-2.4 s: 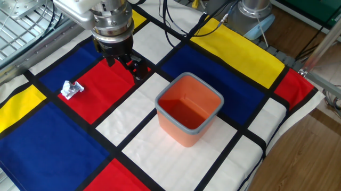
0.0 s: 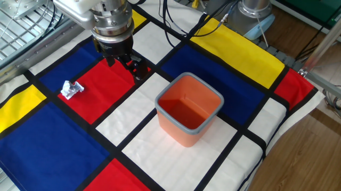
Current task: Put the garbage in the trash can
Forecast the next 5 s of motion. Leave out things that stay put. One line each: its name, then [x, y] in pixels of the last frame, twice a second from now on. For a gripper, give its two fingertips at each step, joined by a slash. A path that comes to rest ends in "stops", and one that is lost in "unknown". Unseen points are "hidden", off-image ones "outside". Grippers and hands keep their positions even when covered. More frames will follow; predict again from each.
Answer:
black two-finger gripper: [110, 66]/[137, 85] [110, 66]/[137, 85] [110, 66]/[137, 85] [115, 69]/[135, 84] [128, 81]/[131, 83] stops

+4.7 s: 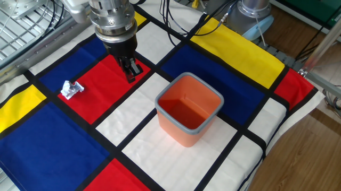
black two-finger gripper: [128, 81]/[131, 83] [130, 79]/[133, 82] [124, 76]/[127, 78] [118, 72]/[120, 74] [110, 68]/[113, 70] [96, 65]/[98, 67] [85, 65]/[88, 67] [85, 65]/[87, 68] [83, 66]/[86, 68] [77, 67]/[80, 69] [68, 71]/[71, 73]

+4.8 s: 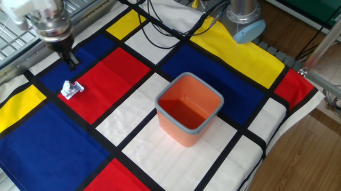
black two-finger gripper: [70, 68]/[73, 71] [64, 74]/[67, 76] [65, 77]/[68, 79] [67, 74]/[69, 76] [66, 72]/[68, 74] [61, 72]/[72, 81] [57, 75]/[73, 88] [55, 82]/[72, 93] [55, 87]/[72, 97] [56, 88]/[73, 98] [58, 89]/[73, 97]

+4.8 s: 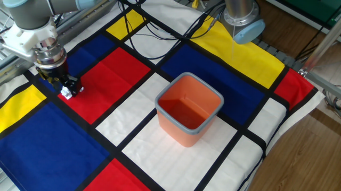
crumpled white paper: [72, 89] [70, 89] [69, 89] [66, 87] [63, 84] [63, 78] [65, 73] [73, 68] [84, 63] [97, 63] [106, 65]
black two-finger gripper: [56, 89]/[74, 98] [60, 90]/[72, 97] [63, 92]/[70, 96] [60, 91]/[65, 94] [57, 88]/[61, 91] [58, 83]/[61, 87] [60, 78]/[64, 81] [68, 73]/[72, 76] [80, 68]/[84, 71] [96, 69]/[100, 72] [105, 71]/[109, 73]

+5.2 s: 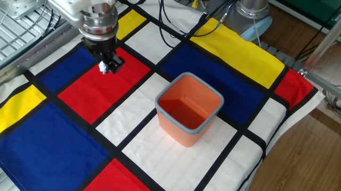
crumpled white paper: [109, 66] [112, 69] [121, 74] [133, 81] [144, 86] [149, 90] [151, 91] [154, 89] [164, 91] [175, 98] [179, 101]
black two-finger gripper: [108, 71]/[112, 74] [111, 74]/[115, 77] [120, 80]/[125, 83] [132, 87]/[137, 90] [144, 93]/[149, 96] [150, 96]/[155, 99] [152, 97]/[157, 100] [155, 96]/[159, 99] [166, 99]/[171, 102] [177, 105]/[182, 109] [181, 109]/[186, 112]

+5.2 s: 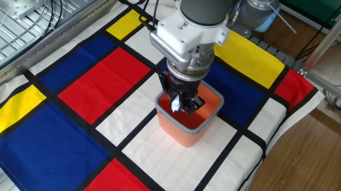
crumpled white paper: [180, 102] [181, 104] [182, 106] [182, 104] [185, 103] [187, 101] [188, 100] [191, 104] [198, 108] stops
black two-finger gripper: [182, 110]/[186, 113] [183, 112]/[188, 115] [184, 114]/[189, 117] [184, 112]/[189, 115] [188, 111]/[192, 113] [190, 109]/[195, 112] [189, 106]/[197, 109] [181, 101]/[198, 107] [180, 99]/[195, 105] [183, 98]/[190, 101] [184, 98]/[188, 100]

